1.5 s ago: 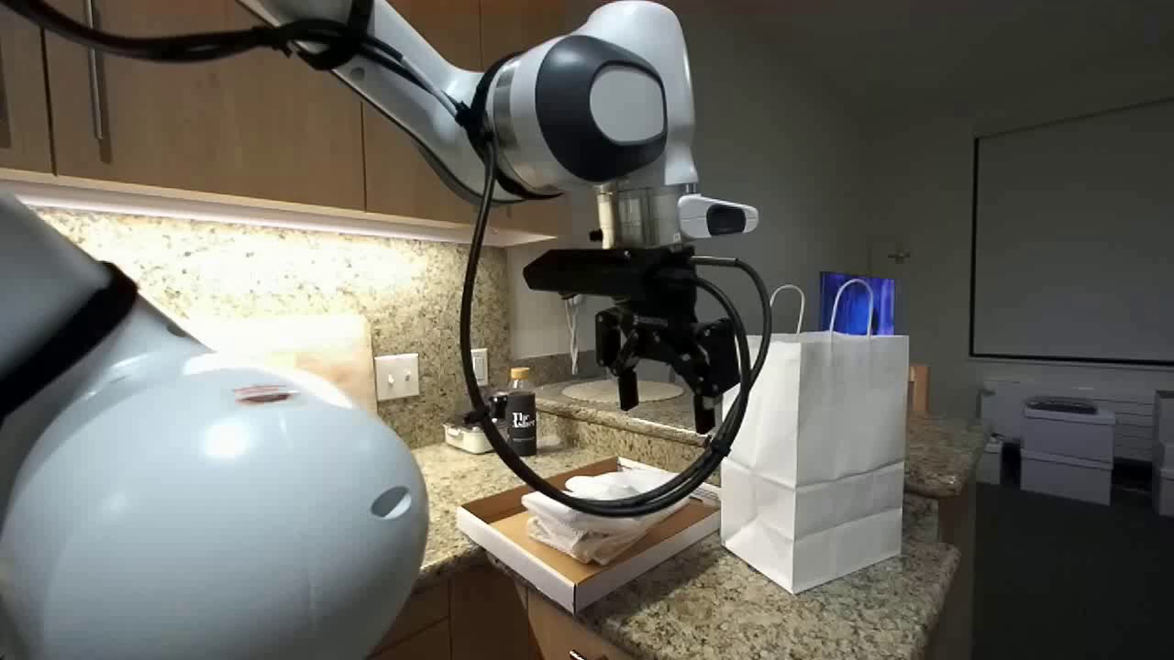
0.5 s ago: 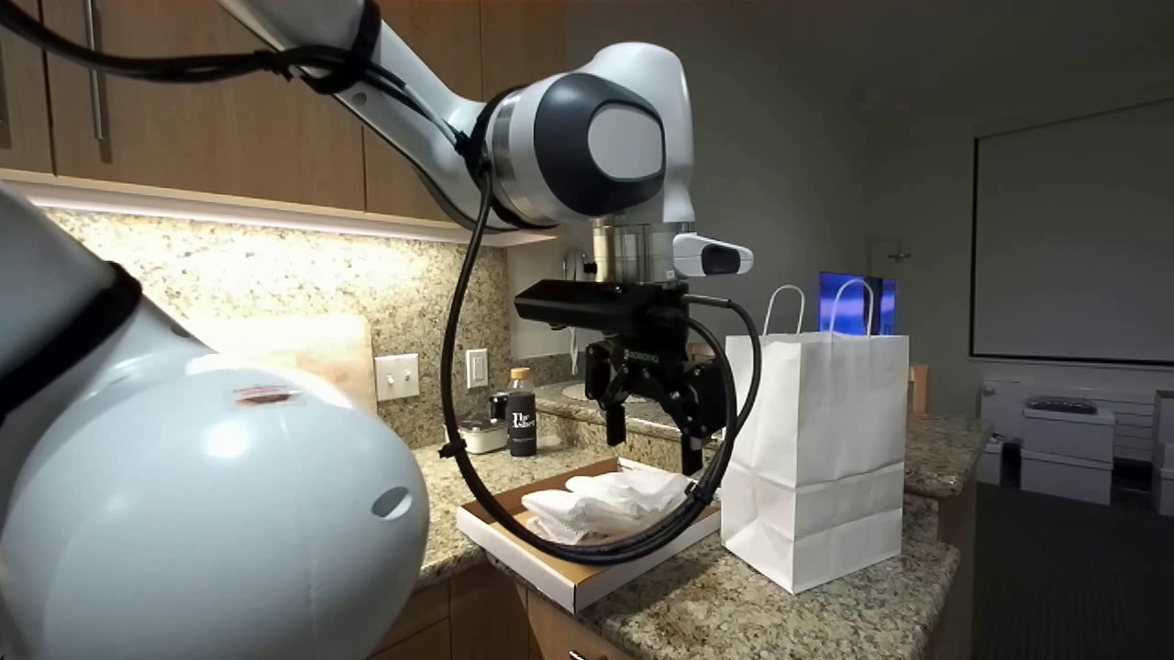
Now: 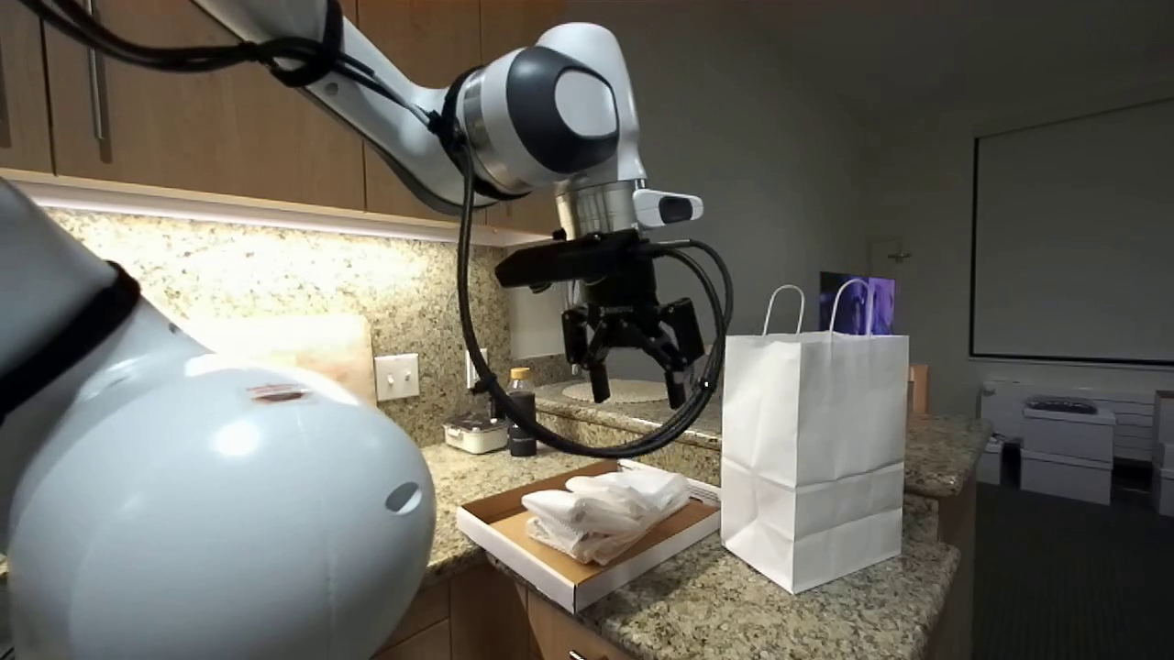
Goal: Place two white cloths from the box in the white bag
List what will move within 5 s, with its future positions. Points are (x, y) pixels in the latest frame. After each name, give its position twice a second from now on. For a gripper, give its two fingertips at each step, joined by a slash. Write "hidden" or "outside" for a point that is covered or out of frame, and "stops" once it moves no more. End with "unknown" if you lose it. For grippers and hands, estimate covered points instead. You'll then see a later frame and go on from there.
gripper: (677, 407)/(608, 402) (635, 339)/(571, 359) (637, 354)/(581, 384) (632, 380)/(583, 405) (598, 398)/(548, 419) (589, 425)/(539, 445) (600, 464)/(556, 485) (618, 474)/(580, 498) (626, 479)/(593, 506) (624, 490)/(605, 507) (618, 499)/(614, 502)

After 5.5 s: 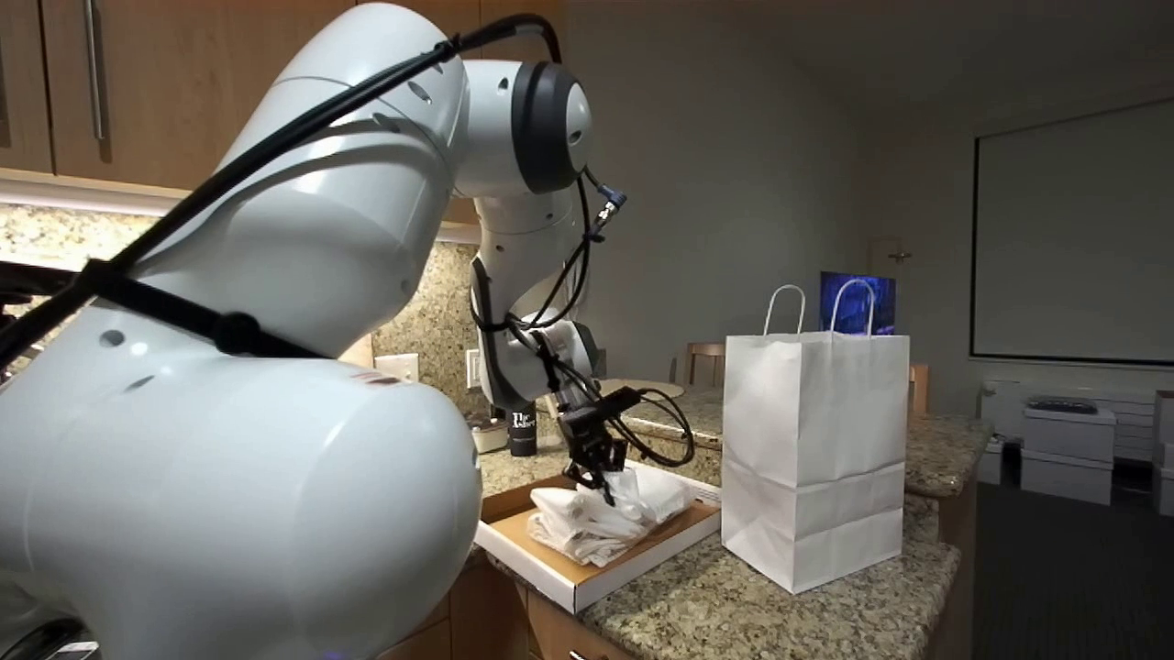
white cloth: (635, 493) (617, 471) (607, 453) (609, 455) (610, 461) (613, 488) stops
white cloth: (591, 510) (580, 494) (575, 483) (572, 488) (569, 493) (563, 511) stops
gripper: (616, 500)/(613, 503) (598, 452)/(594, 453) (591, 423)/(588, 424) (590, 432)/(587, 433) (592, 432)/(587, 434) (593, 433)/(589, 434) (585, 429)/(566, 434) (596, 419)/(556, 430) (618, 444)/(572, 454) (615, 463)/(589, 467) (596, 472)/(593, 472)

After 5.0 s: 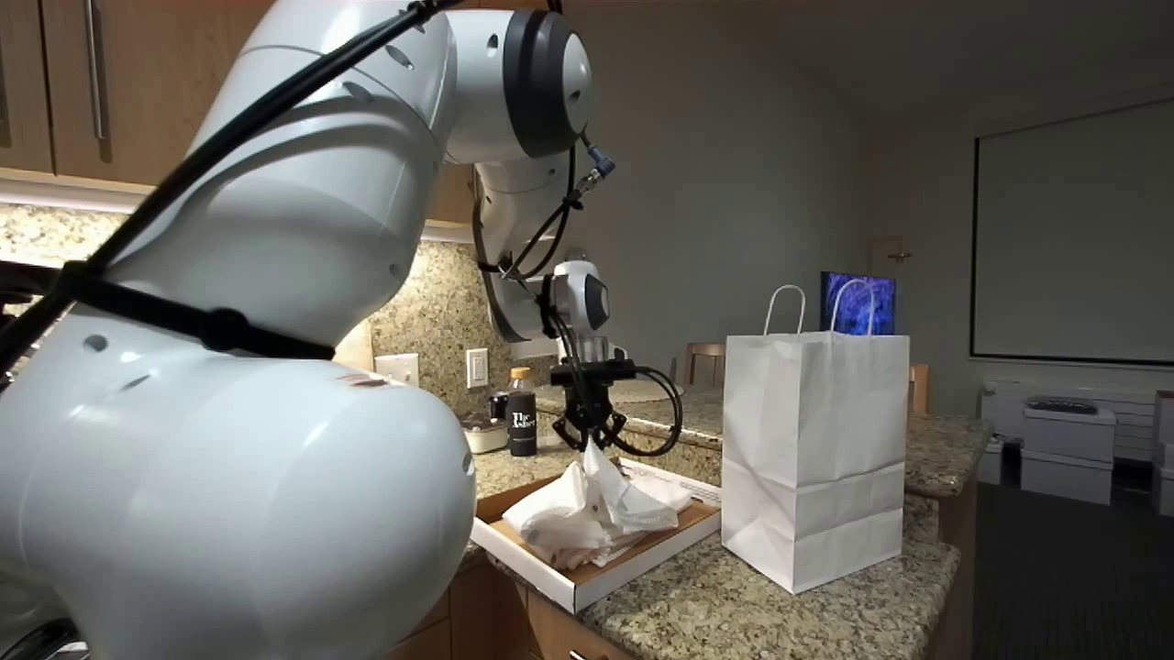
white cloth: (616, 493) (603, 489) (583, 464) (561, 414) (532, 348) (542, 319) (607, 240) (643, 236) (678, 231) (715, 226) (758, 211)
gripper: (596, 472)/(593, 472) (579, 460)/(574, 460) (563, 417)/(558, 416) (557, 381)/(552, 380) (534, 309)/(530, 309) (541, 275)/(536, 275) (611, 185)/(606, 185) (720, 134)/(715, 135) (718, 139)/(713, 139) (724, 174)/(720, 174) (777, 143)/(773, 143)

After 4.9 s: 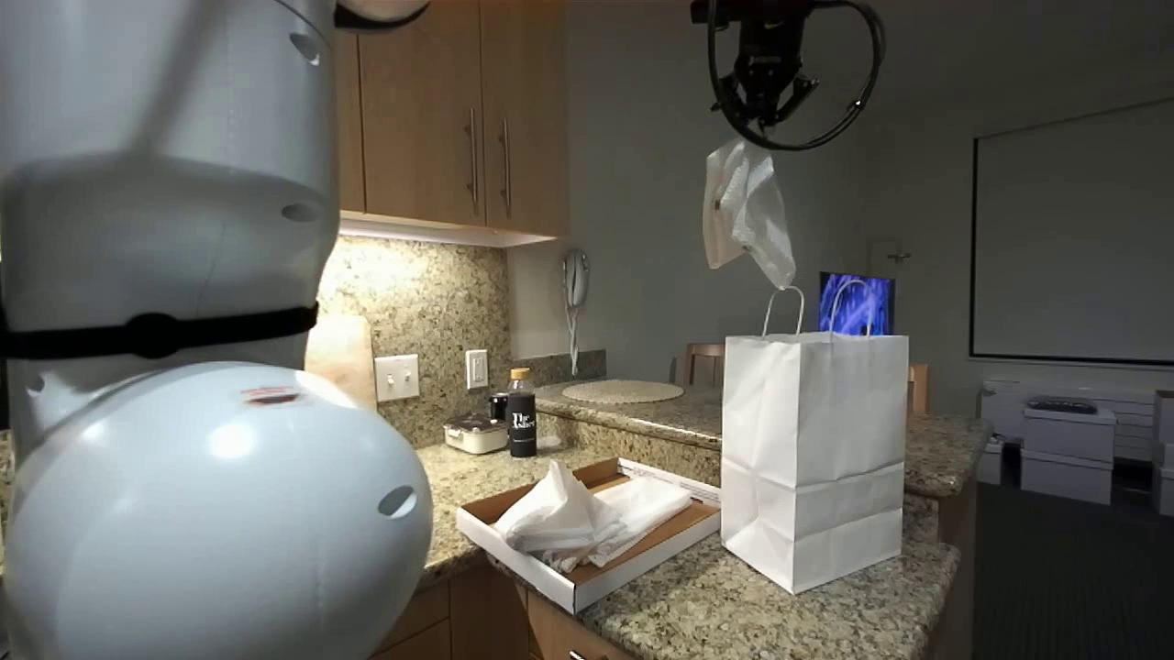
white cloth: (747, 209) (786, 216) (801, 246) (810, 258) (820, 273) (825, 277) hidden hidden hidden hidden hidden
gripper: (760, 154)/(756, 154) (804, 159)/(800, 158) (821, 199)/(817, 198) (837, 208)/(834, 207) (849, 226)/(846, 226) (854, 228)/(847, 227) (855, 219)/(825, 213) (846, 177)/(797, 172) (737, 129)/(688, 133) (642, 199)/(601, 193) (624, 300)/(588, 297)

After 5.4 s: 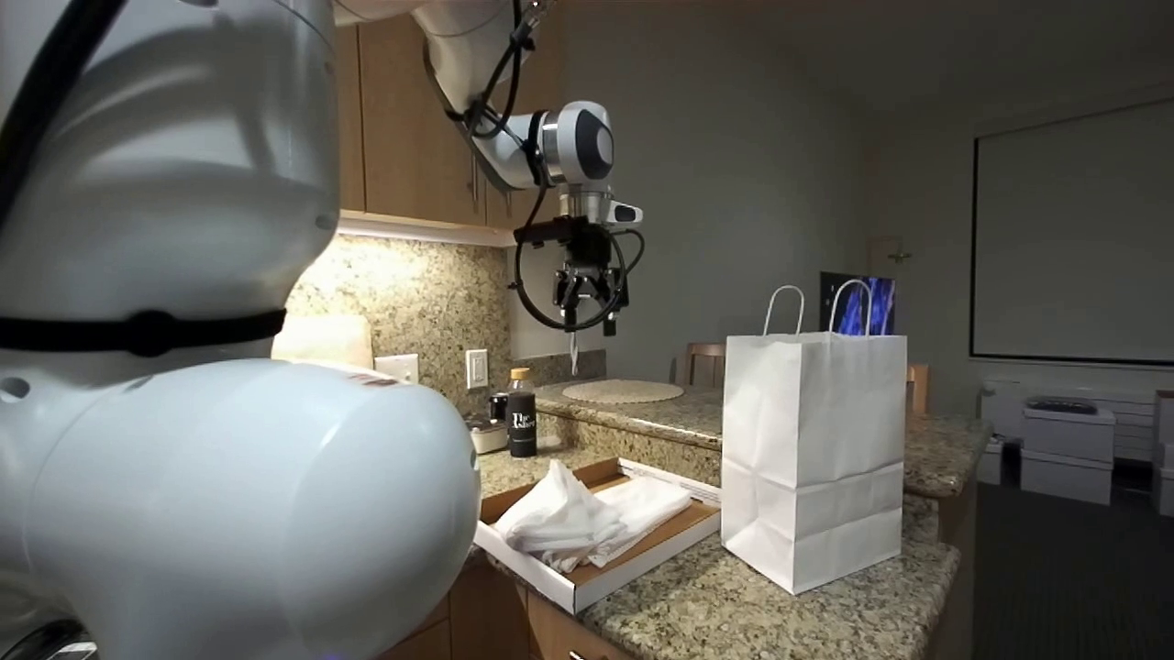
gripper: (609, 335)/(573, 332) (601, 341)/(565, 339) (583, 387)/(543, 387) (565, 411)/(526, 407) (573, 411)/(535, 403) (568, 446)/(530, 438) (571, 510)/(533, 500) (576, 532)/(537, 520) (572, 533)/(547, 525) (560, 522)/(554, 519) (564, 507)/(559, 504)

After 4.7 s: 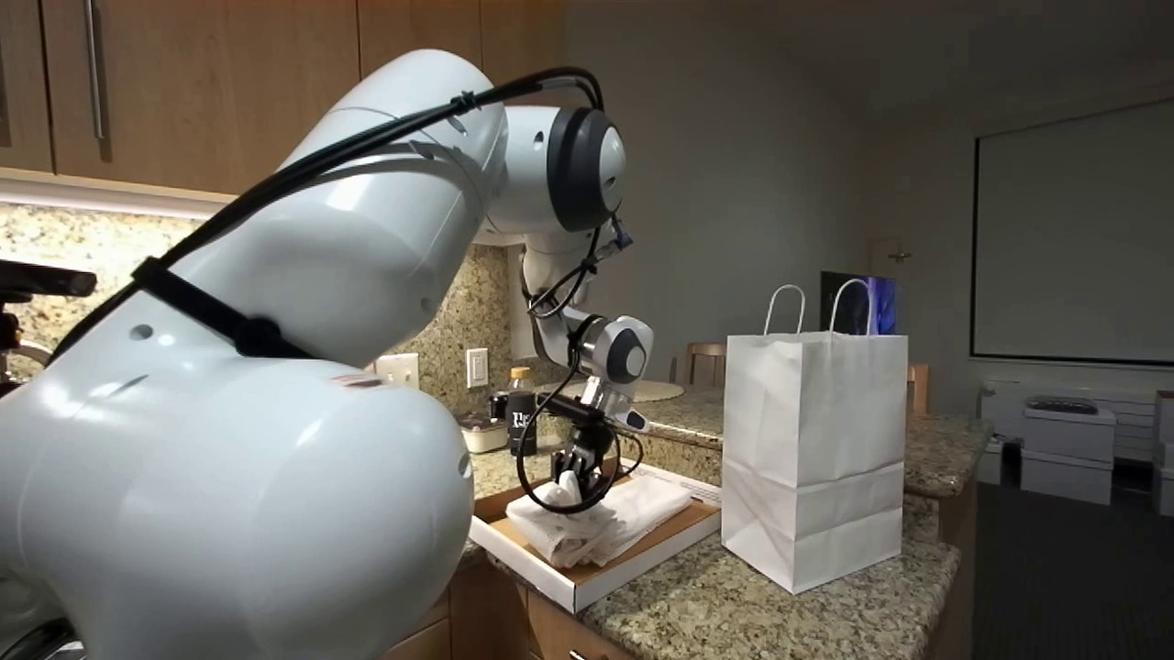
white cloth: (561, 519) (567, 483) (570, 413) (589, 327) (632, 262) (712, 253) (761, 257) (751, 262) (771, 281) (786, 296) (782, 316)
gripper: (561, 520)/(556, 516) (567, 489)/(563, 486) (566, 401)/(562, 398) (576, 310)/(572, 308) (627, 232)/(623, 229) (726, 224)/(721, 223) (758, 253)/(752, 252) (742, 257)/(737, 256) (773, 271)/(767, 268) (800, 293)/(794, 289) (798, 303)/(789, 296)

